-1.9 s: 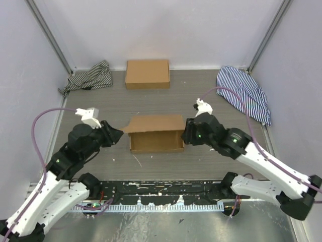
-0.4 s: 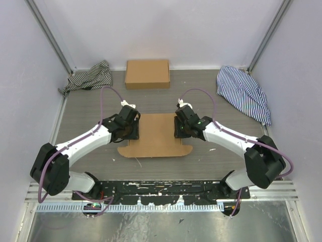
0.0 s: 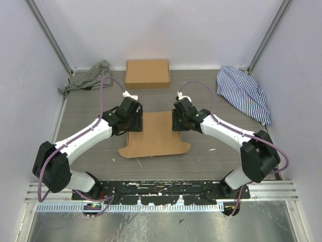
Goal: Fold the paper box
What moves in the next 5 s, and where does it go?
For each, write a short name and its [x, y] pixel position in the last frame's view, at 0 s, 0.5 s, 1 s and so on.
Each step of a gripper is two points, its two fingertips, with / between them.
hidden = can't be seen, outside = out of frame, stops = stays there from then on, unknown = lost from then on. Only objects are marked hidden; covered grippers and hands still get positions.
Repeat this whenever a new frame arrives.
robot's left gripper: [132, 127]/[142, 128] [122, 141]/[135, 141] [121, 149]/[133, 149] [123, 150]/[135, 150] [127, 151]/[138, 151] [127, 149]/[138, 149] [127, 150]/[138, 150] [127, 151]/[138, 151] [129, 152]/[140, 152] [130, 154]/[141, 154] [131, 154]/[141, 153]
robot's right gripper: [173, 128]/[179, 128] [176, 138]/[192, 136] [174, 150]/[190, 147] [169, 152]/[185, 148] [168, 154]/[183, 149] [167, 153]/[182, 148] [167, 153]/[182, 148] [168, 154]/[183, 148] [168, 154]/[183, 149] stops

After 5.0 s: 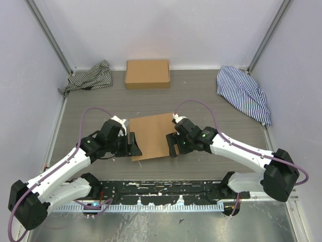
robot's left gripper: [131, 154]/[141, 154] [130, 158]/[140, 157] [128, 159]/[138, 158] [128, 161]/[138, 160] [130, 163]/[139, 162] [130, 160]/[140, 159] [131, 161]/[140, 160] [130, 159]/[139, 158] [127, 159]/[136, 158] [124, 155]/[132, 154] [134, 153]/[134, 153]
robot's right gripper: [170, 154]/[185, 149] [169, 153]/[185, 149] [168, 153]/[184, 148] [168, 152]/[183, 148] [167, 153]/[182, 148] [168, 153]/[183, 148] [168, 154]/[182, 149] [169, 154]/[183, 150] [173, 153]/[187, 149] [176, 150]/[184, 148] [152, 101]/[154, 101]

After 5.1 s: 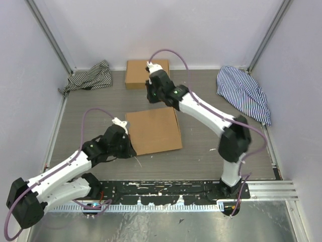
brown cardboard box: [153, 131] [153, 133] [153, 136] [153, 137] [152, 139] [151, 140] [150, 141] [150, 140] [150, 138] stops
robot's left gripper: [135, 153]/[135, 153] [138, 156]/[138, 156] [129, 152]/[129, 152] [130, 150]/[130, 150] [138, 152]/[141, 152] [148, 154]/[151, 155] [166, 168]/[168, 169] [175, 159]/[175, 159] [174, 154]/[177, 155] [160, 139]/[179, 145] [90, 123]/[109, 118]
robot's right gripper: [149, 97]/[150, 97] [147, 108]/[148, 107] [148, 120]/[149, 119] [148, 118]/[149, 117] [146, 119]/[148, 119] [166, 118]/[169, 118] [172, 123]/[175, 123] [169, 122]/[172, 122] [169, 117]/[173, 116] [178, 98]/[195, 97] [194, 117]/[212, 118]

